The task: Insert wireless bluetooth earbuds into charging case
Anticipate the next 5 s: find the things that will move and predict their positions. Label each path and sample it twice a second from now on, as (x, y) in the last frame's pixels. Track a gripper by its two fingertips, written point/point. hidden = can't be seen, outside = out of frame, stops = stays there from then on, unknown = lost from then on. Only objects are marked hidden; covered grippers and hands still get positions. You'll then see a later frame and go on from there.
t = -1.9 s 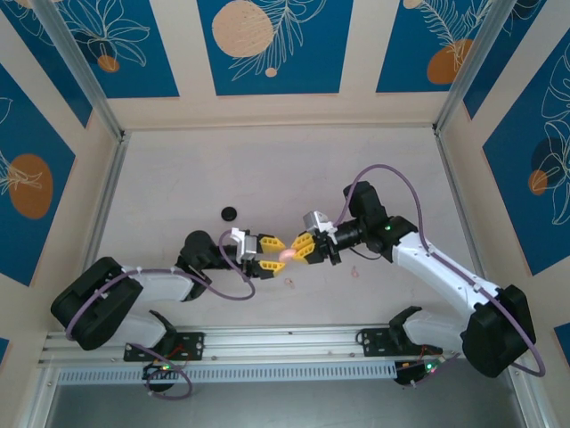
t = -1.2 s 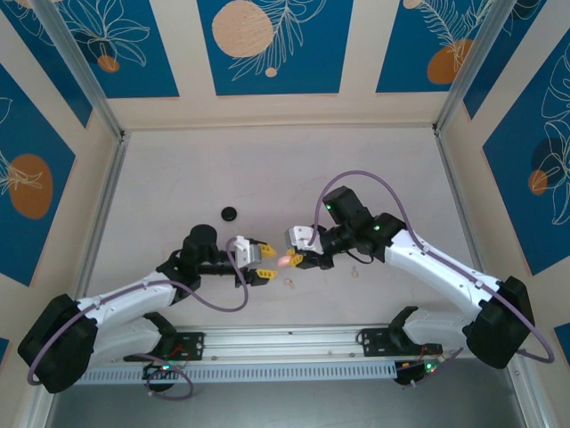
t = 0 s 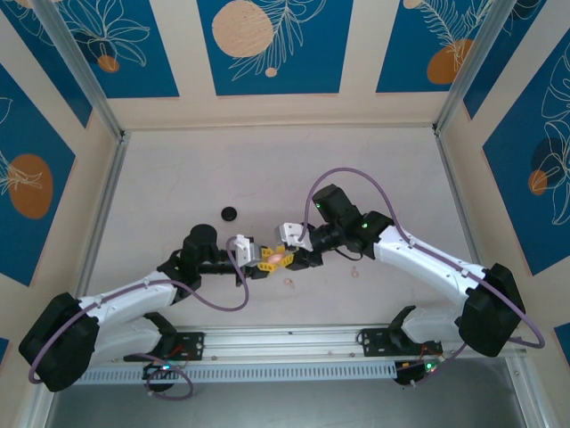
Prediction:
pink charging case: (276, 259) (276, 257) (275, 255) (273, 252) (265, 254) (263, 251) (261, 251) (260, 251) (259, 251) (260, 252) (267, 253)
robot's left gripper: (277, 259)/(278, 265) (277, 259)/(278, 264) (275, 258)/(276, 263) (274, 255)/(275, 260) (266, 257)/(268, 262) (263, 255)/(265, 259) (260, 254)/(262, 259) (259, 255)/(262, 259) (259, 254)/(261, 259) (260, 256)/(262, 260) (268, 257)/(269, 262)
robot's right gripper: (282, 257)/(281, 246) (280, 255)/(279, 238) (283, 243)/(286, 226) (288, 235)/(293, 219) (300, 239)/(309, 233) (300, 266)/(311, 263) (291, 276)/(302, 272) (288, 279)/(298, 274) (292, 277)/(299, 273) (295, 269)/(300, 267) (299, 243)/(304, 242)

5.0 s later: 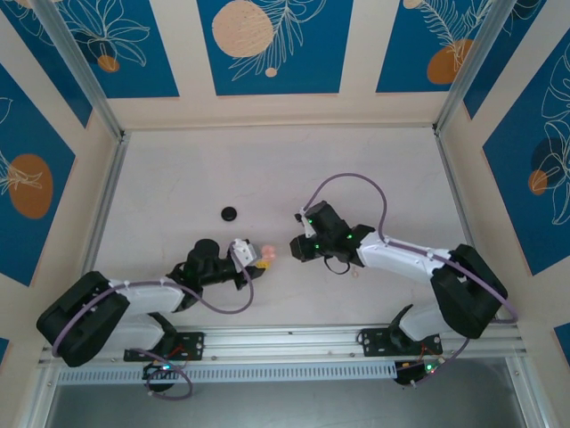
pink charging case: (267, 253) (272, 253) (273, 251) (274, 249) stops
robot's left gripper: (268, 257)/(270, 262) (273, 256)/(275, 261) (276, 255)/(278, 259) (278, 253)/(280, 257) (279, 251)/(280, 256) stops
robot's right gripper: (299, 242)/(304, 241) (292, 231)/(296, 229) (282, 237)/(286, 234) (281, 239)/(284, 236) (280, 242)/(283, 239) (280, 240)/(284, 237) (279, 236)/(282, 232) (278, 236)/(282, 233) (279, 236)/(282, 233) (276, 239)/(283, 233) (281, 233)/(289, 226)

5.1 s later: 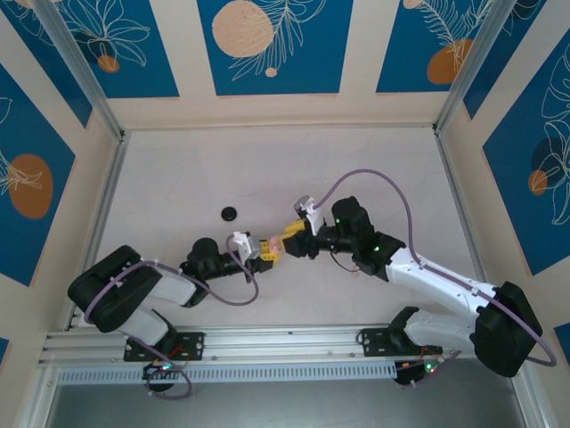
pink charging case: (276, 245) (275, 248) (272, 250) (270, 252) (269, 252) stops
pink earbud: (274, 243) (273, 246) (270, 249) (268, 251) (267, 251) stops
pink earbud: (354, 272) (354, 272) (354, 272) (353, 272) (348, 274) (342, 275) (339, 275) (337, 273) stops
robot's left gripper: (279, 249)/(281, 253) (275, 252)/(277, 256) (271, 255)/(273, 259) (271, 256)/(272, 260) (270, 256)/(271, 261) stops
robot's right gripper: (284, 231)/(292, 224) (305, 221)/(314, 218) (350, 242)/(362, 245) (356, 263)/(369, 267) (343, 269)/(355, 272) (345, 268)/(358, 271) (342, 276)/(354, 278) (331, 272)/(342, 274) (334, 258)/(346, 260) (342, 266)/(352, 266) (340, 267)/(349, 266)

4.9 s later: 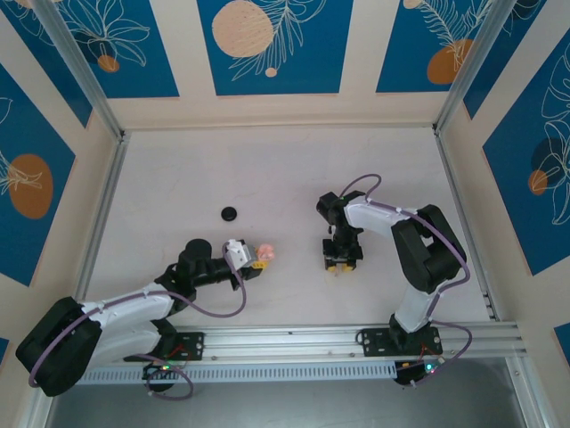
pink charging case: (265, 253) (264, 254) (266, 255) (272, 256) (279, 251) (279, 248) stops
pink earbud: (263, 251) (262, 252) (264, 253) (271, 254) (277, 249) (277, 247) stops
pink earbud: (337, 271) (337, 271) (337, 271) hidden hidden hidden hidden hidden hidden (282, 246) (282, 247)
robot's left gripper: (265, 256)/(267, 261) (265, 256)/(267, 261) (265, 259)/(267, 264) (273, 259)/(275, 263) (281, 254)/(283, 258) (283, 251)/(284, 255) stops
robot's right gripper: (341, 267)/(350, 267) (340, 267)/(347, 266) (337, 260)/(342, 260) (324, 245)/(329, 244) (300, 238)/(304, 237) (292, 237)/(296, 235) (290, 237)/(294, 235) (289, 236)/(293, 234) (287, 242)/(296, 238) (289, 237)/(302, 232) (298, 229)/(309, 226)

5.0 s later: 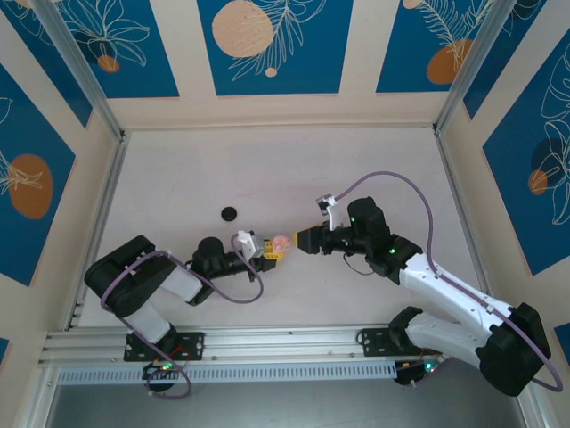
robot's right gripper: (299, 229)/(309, 226) (298, 239)/(306, 238) (293, 238)/(300, 238) (292, 237)/(297, 237) (292, 237)/(296, 237) (291, 238)/(295, 238) (289, 239)/(292, 239) (291, 234)/(297, 233) (292, 236)/(299, 235) (290, 235)/(296, 235) (287, 236)/(291, 236)

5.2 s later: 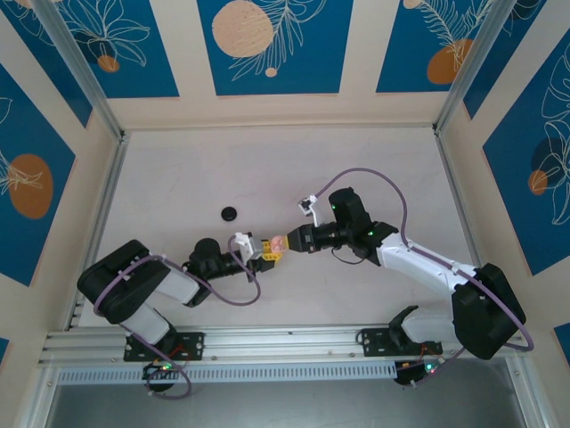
pink charging case: (278, 244) (278, 245) (278, 245) (278, 244) (272, 245) (267, 247) (265, 249) (266, 250) (272, 250) (278, 245) (279, 238)
pink earbud: (276, 243) (276, 243) (276, 243) (276, 243) (270, 243) (265, 245) (263, 247) (264, 248) (270, 249) (276, 243) (277, 237)
pink earbud: (280, 247) (279, 248) (286, 259) (297, 273) (297, 273) (297, 273) (298, 273) (300, 274) hidden hidden hidden
robot's left gripper: (281, 249)/(282, 253) (281, 249)/(282, 253) (281, 249)/(282, 253) (279, 248)/(281, 253) (273, 248)/(275, 253) (268, 250)/(270, 254) (265, 252)/(267, 256) (265, 254)/(267, 259) (271, 256)/(273, 260) (280, 249)/(282, 253) (282, 242)/(284, 246)
robot's right gripper: (286, 236)/(290, 236) (286, 240)/(290, 239) (288, 238)/(294, 237) (299, 234)/(306, 233) (307, 260)/(317, 261) (301, 267)/(311, 267) (301, 269)/(309, 269) (304, 268)/(308, 267) (302, 246)/(306, 246) (293, 227)/(296, 227) (289, 225)/(293, 225)

